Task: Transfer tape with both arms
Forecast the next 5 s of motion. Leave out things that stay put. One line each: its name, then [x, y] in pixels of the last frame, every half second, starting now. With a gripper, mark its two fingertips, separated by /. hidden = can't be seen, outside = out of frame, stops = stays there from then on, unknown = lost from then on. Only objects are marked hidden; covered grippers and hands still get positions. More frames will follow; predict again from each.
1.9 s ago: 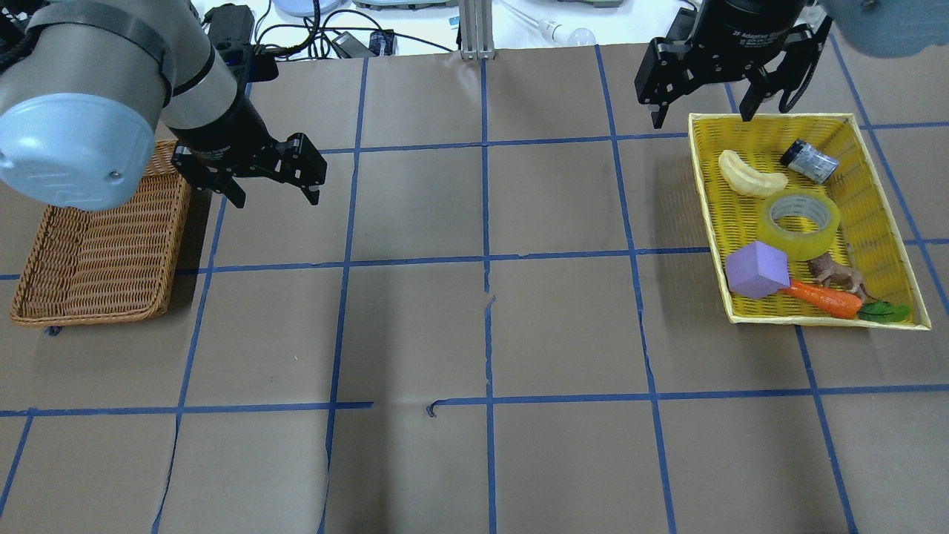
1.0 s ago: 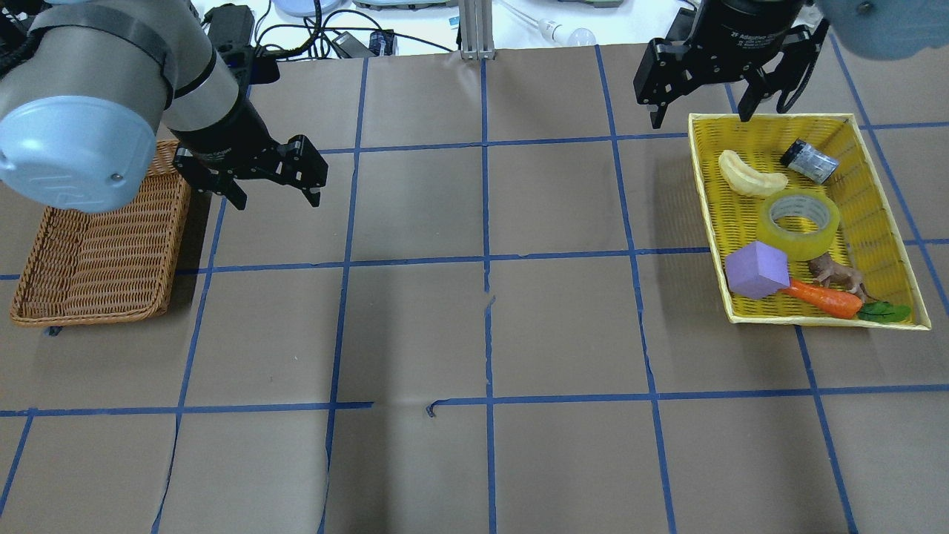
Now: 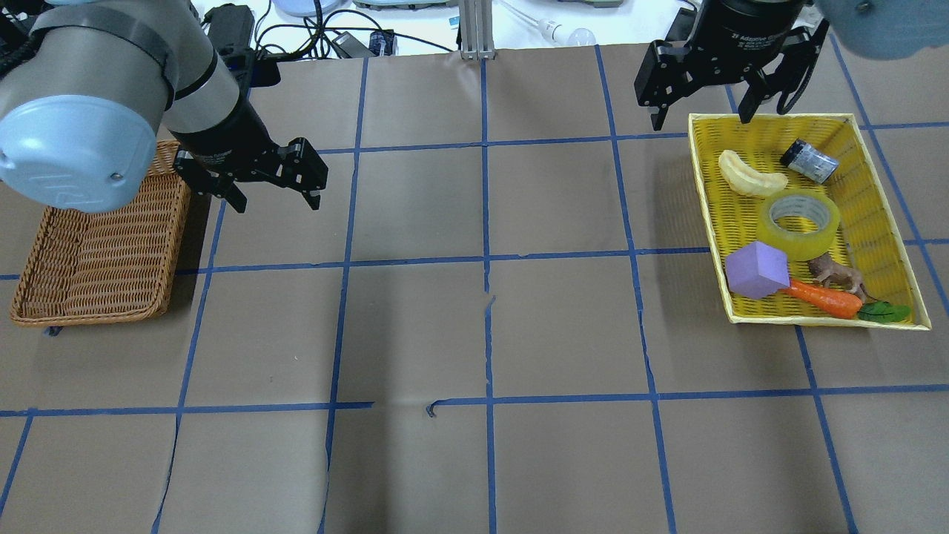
yellow tape roll: [798, 224] [798, 224] [798, 224] [798, 224] [798, 224] [798, 224] [798, 224] [797, 224] [800, 216] [779, 171] [692, 133]
robot's right gripper: [661, 123]/[742, 117] [669, 124]/[749, 118] [672, 125]/[753, 119] [693, 117]/[773, 112] [722, 113]/[796, 104] [794, 146]/[854, 132] [806, 202]/[855, 186] [803, 220]/[839, 207] [817, 213]/[828, 209] [824, 161]/[837, 157] [697, 125]/[710, 123]

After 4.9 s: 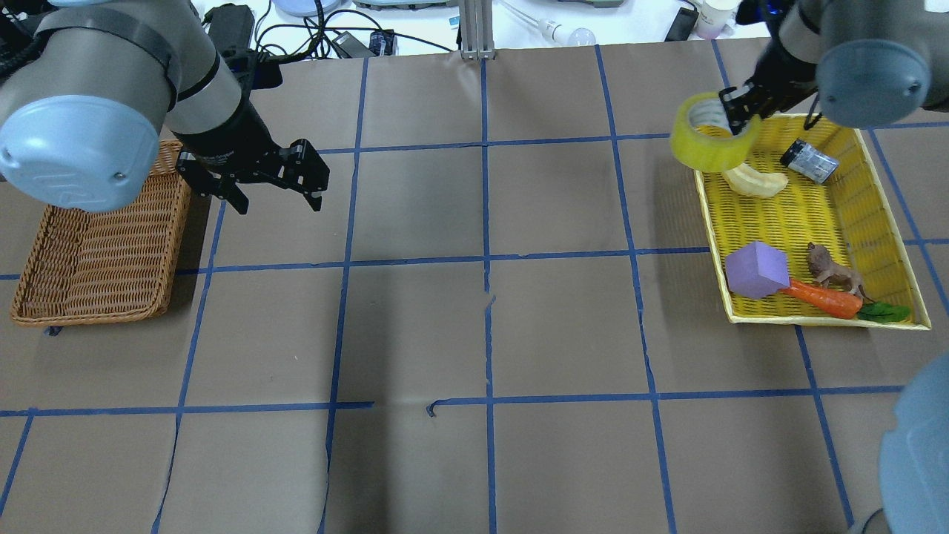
yellow tape roll: [715, 132] [630, 135] [517, 191] [487, 220] stops
robot's left gripper: [248, 209]/[316, 205] [245, 208]/[313, 205] [244, 208]/[311, 204] [244, 209]/[311, 205] [244, 208]/[312, 204] [248, 207]/[315, 203] [280, 197]/[345, 192] [360, 202]/[420, 194] [408, 198]/[462, 189] [426, 212]/[475, 205] [434, 222]/[477, 216]
robot's right gripper: [737, 126]/[750, 123] [588, 147]/[601, 146] [517, 195]/[529, 195] [507, 212]/[520, 211] [493, 186]/[544, 183] [554, 155]/[620, 152] [627, 168]/[708, 164] stops

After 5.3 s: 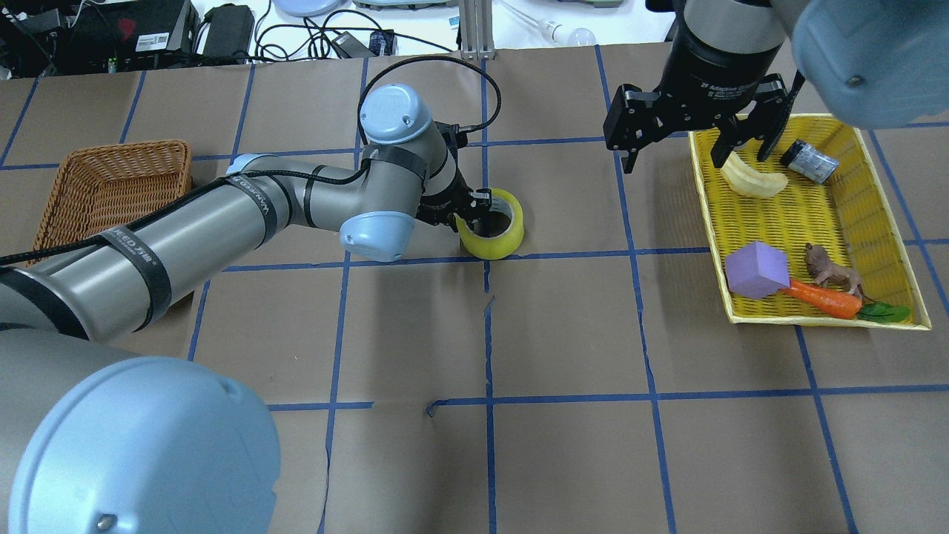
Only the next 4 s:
yellow tape roll: [489, 224] [459, 212] [346, 186] [220, 194] [147, 223] [97, 247] stops
robot's left gripper: [455, 226]/[470, 224] [429, 213]/[441, 212] [313, 189]/[325, 188] [168, 199]/[181, 198] [87, 233]/[100, 234] [58, 244]/[70, 245] [50, 225]/[79, 229] [99, 168]/[155, 169] [200, 174]/[261, 168]

